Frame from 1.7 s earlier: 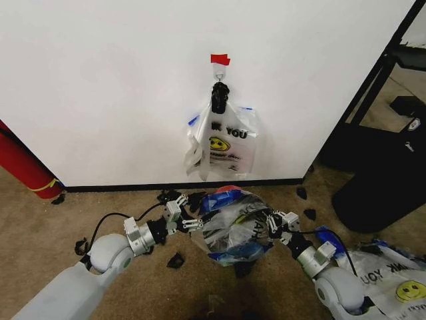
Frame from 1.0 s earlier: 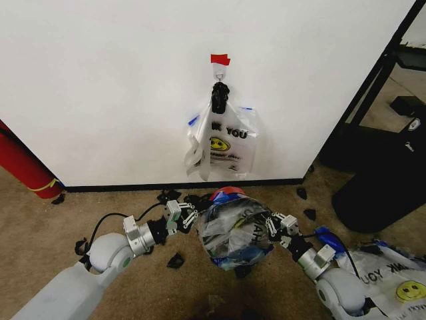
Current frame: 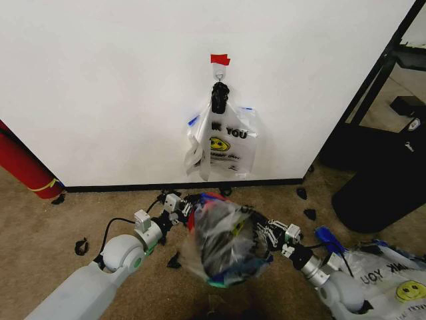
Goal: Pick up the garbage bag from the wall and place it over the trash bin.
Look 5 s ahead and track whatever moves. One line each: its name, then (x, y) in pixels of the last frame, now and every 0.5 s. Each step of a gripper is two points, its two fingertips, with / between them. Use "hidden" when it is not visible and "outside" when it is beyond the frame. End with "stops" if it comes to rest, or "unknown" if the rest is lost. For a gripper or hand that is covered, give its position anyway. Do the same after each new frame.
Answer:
translucent smiley plastic bag: (228, 241) (230, 227) (232, 213) (231, 207) (229, 207) (231, 208) (233, 212) (231, 215) (229, 216) (234, 212) (234, 209)
red trash bin: (228, 237) (231, 224) (234, 211) (233, 205) (231, 204) (233, 206) (233, 211) (232, 215) (231, 215) (236, 211) (235, 209)
robot's left gripper: (195, 191)/(196, 192) (191, 192)/(205, 200) (215, 226)/(227, 254) (212, 222)/(221, 239) (213, 226)/(217, 234) (217, 233)/(218, 233) (215, 252)/(215, 252) (198, 241)/(198, 241) (199, 241)/(200, 245) (193, 244)/(193, 265) (200, 193)/(216, 210)
robot's right gripper: (254, 213)/(254, 213) (260, 217)/(260, 217) (265, 204)/(265, 204) (260, 201)/(259, 201) (258, 201)/(258, 201) (260, 199)/(260, 200) (265, 208)/(265, 208) (259, 217)/(259, 217) (255, 219)/(255, 219) (260, 217)/(260, 217) (261, 207)/(261, 207)

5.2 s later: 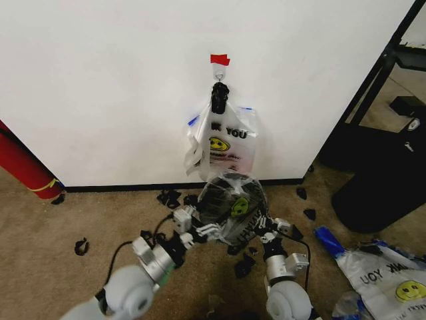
translucent smiley plastic bag: (232, 209) (223, 214) (218, 215) (214, 216) (211, 216) (207, 218) (204, 219) (201, 220) (201, 223) stops
red trash bin: (233, 209) (224, 215) (219, 216) (215, 217) (211, 218) (208, 219) (204, 220) stops
robot's left gripper: (215, 203)/(232, 213) (218, 211)/(222, 213) (222, 218)/(222, 219) (216, 209)/(216, 209) (207, 202)/(207, 202) (201, 197)/(201, 197) (207, 205)/(207, 205) (203, 200)/(203, 200) (202, 203)/(202, 203) (199, 216)/(200, 216) (204, 230)/(204, 230)
robot's right gripper: (259, 205)/(259, 205) (249, 206)/(248, 206) (244, 204)/(244, 204) (239, 203)/(239, 203) (236, 205)/(236, 205) (234, 209)/(234, 209) (233, 208)/(233, 208) (228, 211)/(228, 211) stops

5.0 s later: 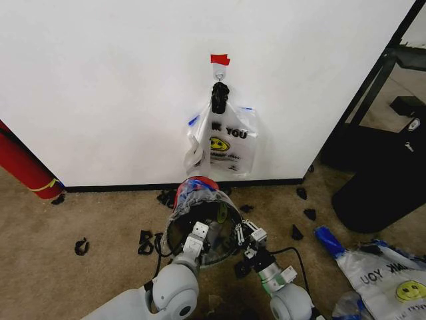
translucent smiley plastic bag: (203, 225) (198, 225) (201, 225) (205, 224) (208, 223) (207, 222) (208, 220) (217, 215) (227, 213) (239, 204) (240, 203)
red trash bin: (203, 223) (198, 223) (201, 222) (204, 221) (207, 219) (206, 219) (207, 217) (217, 215) (227, 213) (240, 203) (242, 202)
robot's left gripper: (204, 230)/(204, 230) (207, 226)/(208, 226) (194, 210)/(194, 210) (197, 211)/(197, 211) (203, 224)/(203, 224) (210, 230)/(210, 230) (200, 216)/(200, 216) (232, 217)/(232, 217) (220, 192)/(226, 196) (196, 206)/(211, 221) (198, 212)/(217, 229)
robot's right gripper: (229, 210)/(229, 210) (225, 211)/(225, 212) (224, 212)/(224, 212) (232, 209)/(232, 209) (234, 207)/(234, 207) (231, 208)/(231, 208) (235, 206)/(235, 206) (241, 205)/(241, 205) (256, 206)/(256, 206) (266, 204)/(266, 204) (268, 205)/(268, 205)

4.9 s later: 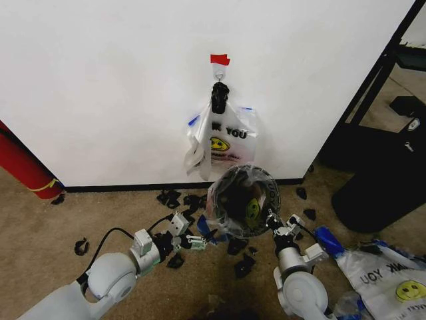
translucent smiley plastic bag: (241, 203) (238, 202) (234, 204) (230, 206) (233, 204) (239, 201) (240, 202) (237, 205) (233, 207) (235, 207) (234, 212)
red trash bin: (243, 203) (240, 201) (235, 204) (231, 206) (233, 204) (240, 201) (241, 202) (237, 205) (232, 208) (235, 207) (234, 212)
robot's left gripper: (197, 210)/(216, 229) (195, 218)/(211, 228) (195, 220)/(200, 223) (196, 221)/(196, 221) (199, 220)/(205, 226) (199, 220)/(214, 238) (192, 217)/(211, 234) (182, 212)/(201, 226) (181, 213)/(200, 227) (188, 215)/(205, 234) (162, 195)/(182, 211)
robot's right gripper: (269, 205)/(268, 205) (266, 204)/(266, 203) (263, 203)/(263, 203) (256, 208)/(256, 208) (258, 208)/(258, 207) (266, 207)/(266, 207) (266, 209)/(266, 209) (262, 211)/(261, 211) (256, 213)/(255, 213) (260, 209)/(260, 209) (262, 212)/(262, 212)

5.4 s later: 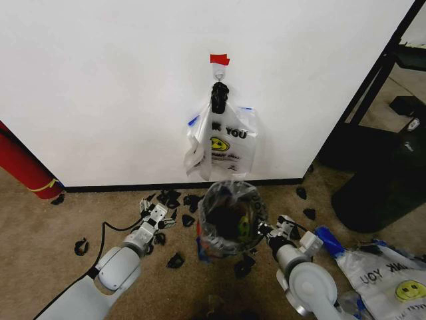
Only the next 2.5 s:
translucent smiley plastic bag: (231, 220) (227, 231) (224, 239) stops
red trash bin: (231, 220) (227, 231) (224, 241) stops
robot's left gripper: (155, 195)/(175, 209) (155, 194)/(175, 208) (155, 196)/(176, 210) (154, 193)/(175, 206) (141, 158)/(170, 162) (127, 162)/(157, 164)
robot's right gripper: (259, 216)/(259, 216) (248, 225)/(248, 225) (252, 230)/(246, 228) (258, 226)/(241, 221) (302, 181)/(270, 187) (304, 189)/(272, 191)

